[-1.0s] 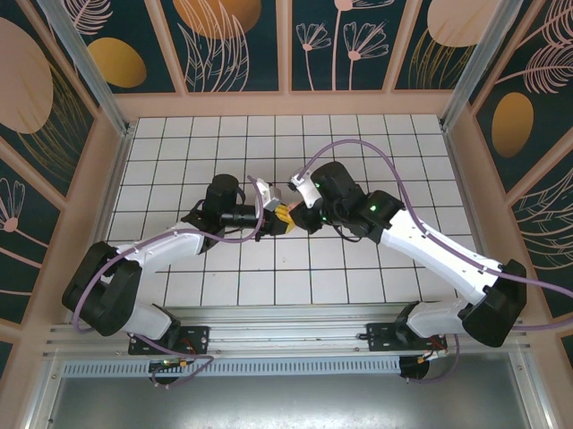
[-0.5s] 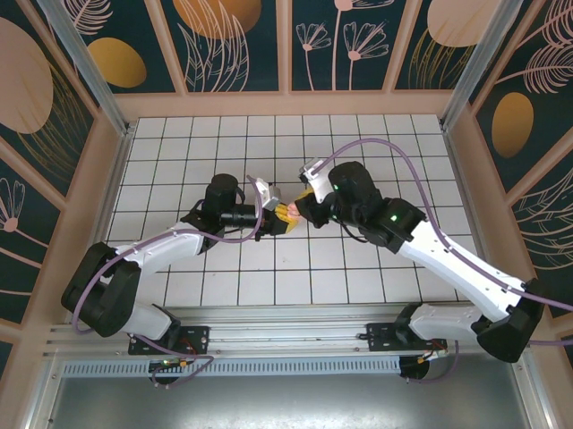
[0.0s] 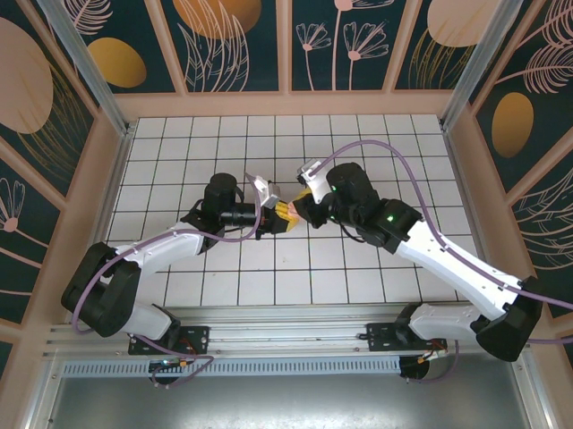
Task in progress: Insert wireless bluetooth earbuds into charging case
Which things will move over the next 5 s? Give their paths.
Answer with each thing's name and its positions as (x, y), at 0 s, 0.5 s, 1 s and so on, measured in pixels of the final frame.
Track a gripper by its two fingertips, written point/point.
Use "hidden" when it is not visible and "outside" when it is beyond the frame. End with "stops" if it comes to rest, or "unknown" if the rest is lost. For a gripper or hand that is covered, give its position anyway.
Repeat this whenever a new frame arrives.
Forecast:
robot's left gripper: (297, 215)/(298, 219) (298, 214)/(298, 218) (298, 213)/(298, 217) (298, 213)/(298, 217) (297, 211)/(298, 215) (295, 212)/(296, 217) (295, 212)/(296, 217) (295, 211)/(296, 217) (298, 199)/(300, 201) (294, 204)/(297, 203) (287, 224)/(291, 222)
robot's right gripper: (295, 200)/(300, 196) (294, 202)/(298, 197) (293, 202)/(298, 198) (291, 209)/(296, 202) (295, 205)/(307, 192) (301, 197)/(314, 186) (290, 205)/(299, 197) (303, 200)/(308, 194) (337, 185)/(349, 188) (344, 194)/(355, 201) (343, 197)/(353, 204)

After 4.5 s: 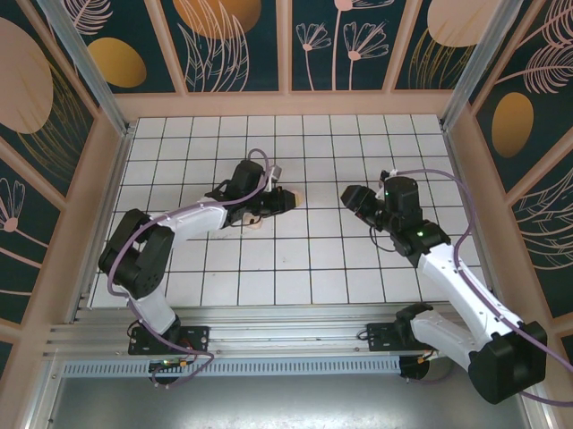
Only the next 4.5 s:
round pink charging case: (296, 198) (293, 209) (290, 219) stops
robot's left gripper: (294, 204)/(297, 203) (287, 224)/(291, 222) (289, 227)/(295, 225) (285, 226)/(295, 222) (271, 206)/(286, 202) (168, 175)/(201, 166) (139, 205)/(171, 193) (144, 205)/(175, 195) stops
robot's right gripper: (344, 194)/(355, 200) (343, 197)/(353, 204) (343, 197)/(353, 204) (343, 197)/(353, 204) (347, 194)/(361, 201) (373, 196)/(405, 202) (385, 199)/(417, 203) (375, 199)/(407, 197) (382, 196)/(413, 196) (382, 195)/(412, 195)

